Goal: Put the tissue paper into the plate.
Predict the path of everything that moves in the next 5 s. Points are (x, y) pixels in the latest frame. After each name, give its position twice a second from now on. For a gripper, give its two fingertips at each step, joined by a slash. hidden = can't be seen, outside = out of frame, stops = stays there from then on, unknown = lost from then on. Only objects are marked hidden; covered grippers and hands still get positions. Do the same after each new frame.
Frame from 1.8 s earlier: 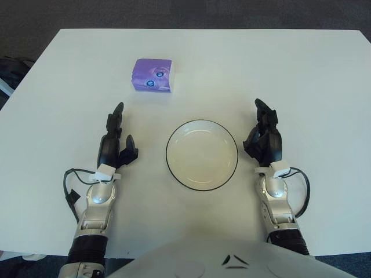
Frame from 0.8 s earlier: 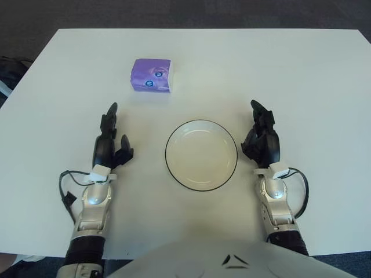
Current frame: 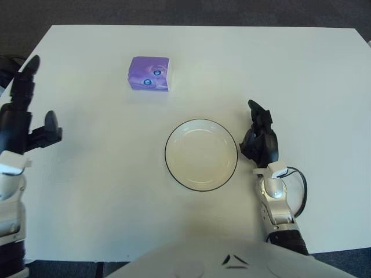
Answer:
left gripper: (51, 111)/(37, 56) (34, 80)/(21, 26) (43, 34)/(23, 6) outside outside outside outside outside (162, 52)/(159, 24) (160, 56)/(158, 32) (159, 60)/(156, 39)
right gripper: (250, 130)/(249, 100) (247, 127)/(246, 98) (243, 124)/(243, 95) (241, 122)/(241, 93) (241, 120)/(240, 92) (240, 118)/(240, 90) (241, 117)/(240, 89) (241, 115)/(241, 89) stops

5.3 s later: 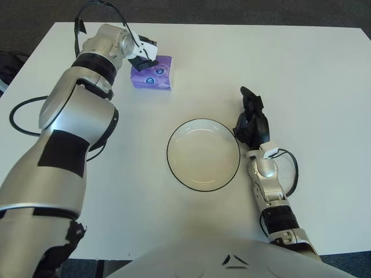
purple tissue pack: (152, 72) (152, 72) (152, 72) (153, 72) (153, 72) (154, 73) (155, 73) (157, 74) (161, 75) (163, 76) (166, 76)
left gripper: (158, 63)/(155, 44) (154, 62)/(151, 44) (154, 65)/(151, 47) (153, 70)/(152, 51) (152, 74)/(153, 54) (153, 76)/(155, 55) (154, 77)/(156, 56) (156, 78)/(159, 58) (160, 80)/(163, 59) (163, 83)/(167, 61) (165, 86)/(170, 62)

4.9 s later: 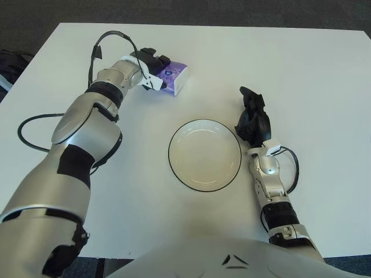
purple tissue pack: (166, 76) (166, 76) (166, 76) (166, 76) (166, 79) (167, 80) (167, 81) (166, 82) (164, 80) (161, 77) (156, 73)
left gripper: (166, 86)/(170, 62) (163, 87)/(171, 62) (161, 88)/(171, 62) (159, 89)/(172, 61) (159, 93)/(171, 65) (160, 96)/(169, 66) (160, 97)/(168, 66) (160, 97)/(165, 65) (160, 96)/(161, 64) (159, 94)/(155, 63) (155, 91)/(146, 61)
right gripper: (243, 111)/(241, 87) (243, 114)/(239, 89) (242, 116)/(237, 90) (242, 118)/(236, 92) (242, 118)/(235, 92) (242, 119)/(234, 94) (241, 120)/(233, 98) (241, 122)/(233, 101) (239, 124)/(231, 103) stops

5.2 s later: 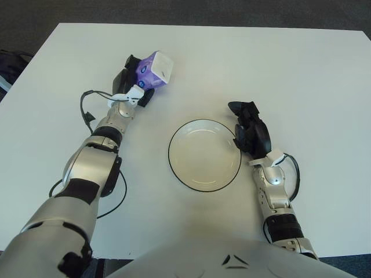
purple tissue pack: (154, 71) (151, 68) (151, 66) (155, 60) (161, 47) (176, 37) (187, 45) (199, 70) (205, 97) (205, 116) (207, 124)
left gripper: (153, 90)/(141, 60) (153, 86)/(138, 59) (153, 83)/(138, 58) (156, 78)/(142, 50) (161, 69)/(148, 34) (170, 64)/(164, 15) (177, 72)/(179, 18) (184, 92)/(199, 42) (185, 112)/(211, 71) (183, 128)/(216, 93) (183, 134)/(220, 100)

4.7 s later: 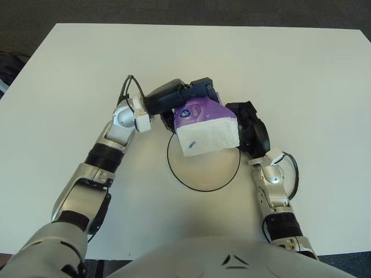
purple tissue pack: (205, 123) (208, 125) (210, 127) (211, 130) (206, 138) stops
left gripper: (181, 133)/(218, 100) (184, 135)/(221, 100) (186, 137)/(223, 99) (187, 140)/(226, 98) (180, 144)/(227, 98) (178, 145)/(228, 100) (176, 141)/(226, 96) (176, 132)/(222, 84) (173, 114)/(212, 63) (157, 89)/(186, 38) (137, 63)/(151, 14)
right gripper: (234, 125)/(225, 105) (234, 125)/(225, 105) (234, 125)/(225, 105) (234, 125)/(225, 105) (234, 122)/(225, 104) (233, 122)/(224, 105) (233, 121)/(224, 104) (234, 118)/(224, 102) (235, 115)/(225, 99) (235, 113)/(226, 97) (235, 111)/(226, 96)

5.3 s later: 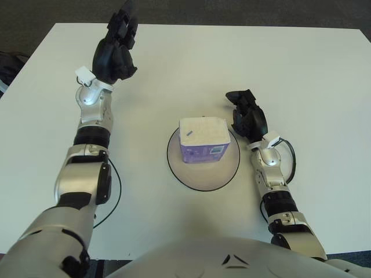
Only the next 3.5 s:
left gripper: (124, 47)/(130, 0) (129, 86)/(134, 49) (134, 112)/(136, 81) (137, 118)/(136, 87) (140, 119)/(136, 90) (140, 119)/(134, 90) (140, 119)/(132, 90) (140, 118)/(130, 90)
right gripper: (235, 110)/(226, 95) (235, 110)/(226, 95) (235, 111)/(226, 95) (235, 111)/(226, 95) (236, 110)/(228, 94) (243, 108)/(241, 89) (251, 107)/(254, 85) (256, 107)/(260, 84)

